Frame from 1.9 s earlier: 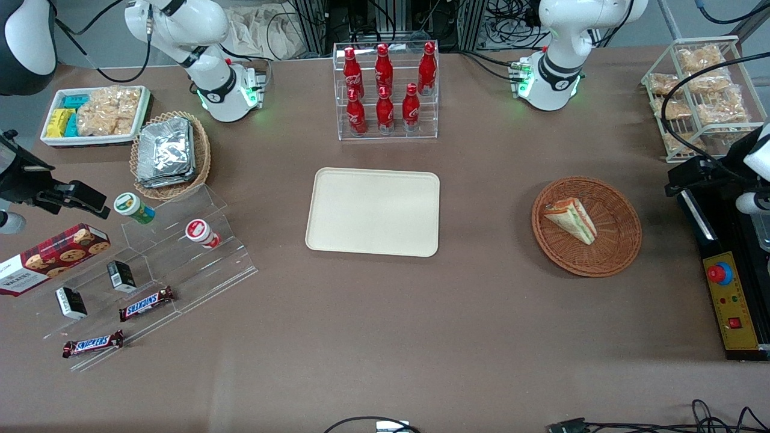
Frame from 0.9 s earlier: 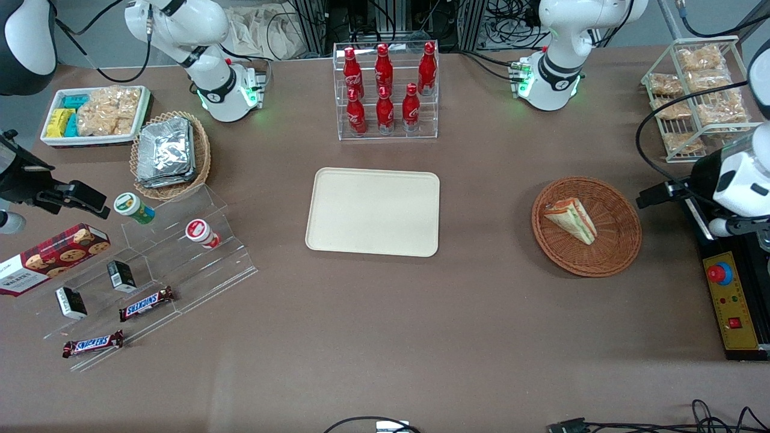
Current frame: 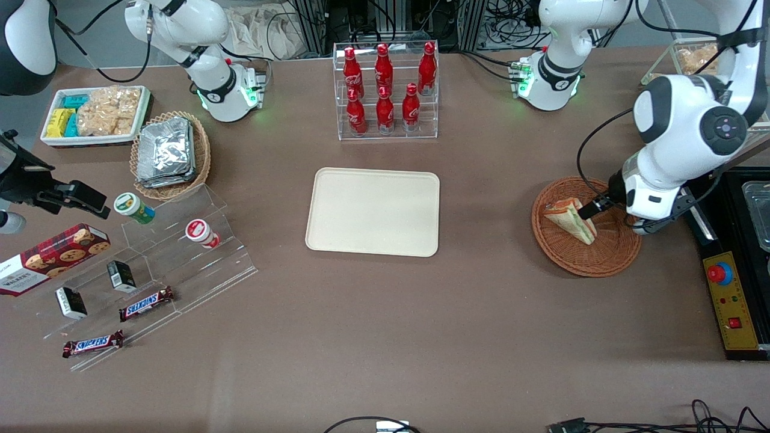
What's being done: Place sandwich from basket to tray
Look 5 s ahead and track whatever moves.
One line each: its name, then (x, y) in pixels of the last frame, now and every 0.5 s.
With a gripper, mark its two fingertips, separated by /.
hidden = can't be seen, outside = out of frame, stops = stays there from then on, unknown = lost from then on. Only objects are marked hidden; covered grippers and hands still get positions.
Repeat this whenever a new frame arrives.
wrapped triangular sandwich: (571, 220) (571, 220) (571, 220) (571, 220) (571, 220) (579, 216) (594, 213) (554, 215) (499, 211) (452, 206) (428, 206)
gripper: (582, 215)/(610, 197) (570, 215)/(594, 196) (564, 218)/(587, 199) (558, 223)/(580, 205) (562, 219)/(572, 211) (573, 210)/(579, 207) (592, 202)/(599, 200) (547, 201)/(555, 201) (494, 190)/(502, 192) (442, 183)/(450, 185) (416, 184)/(423, 186)

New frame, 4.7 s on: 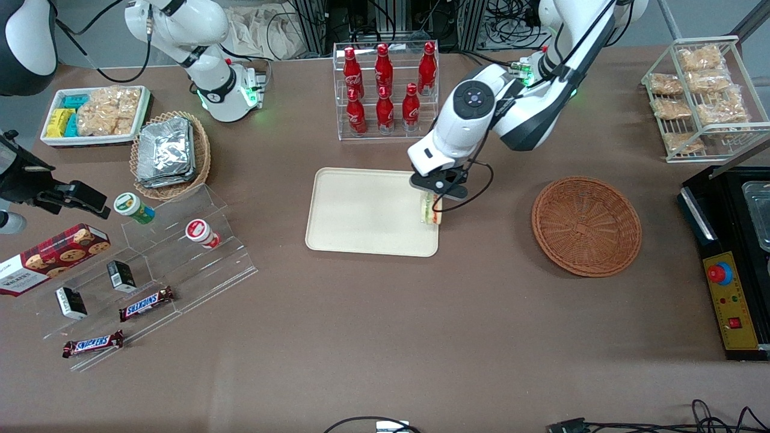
wrapped triangular sandwich: (432, 206) (424, 206) (416, 207) (413, 207) (413, 206) (412, 204) (410, 201) hidden hidden hidden (410, 201)
gripper: (428, 183)/(435, 185) (410, 188)/(417, 190) (408, 191)/(414, 193) (409, 190)/(415, 192) (410, 190)/(416, 192) (400, 188)/(427, 195) (396, 199)/(427, 203) (398, 215)/(432, 212) (461, 248)/(497, 235) (515, 263)/(551, 244) (565, 255)/(606, 238)

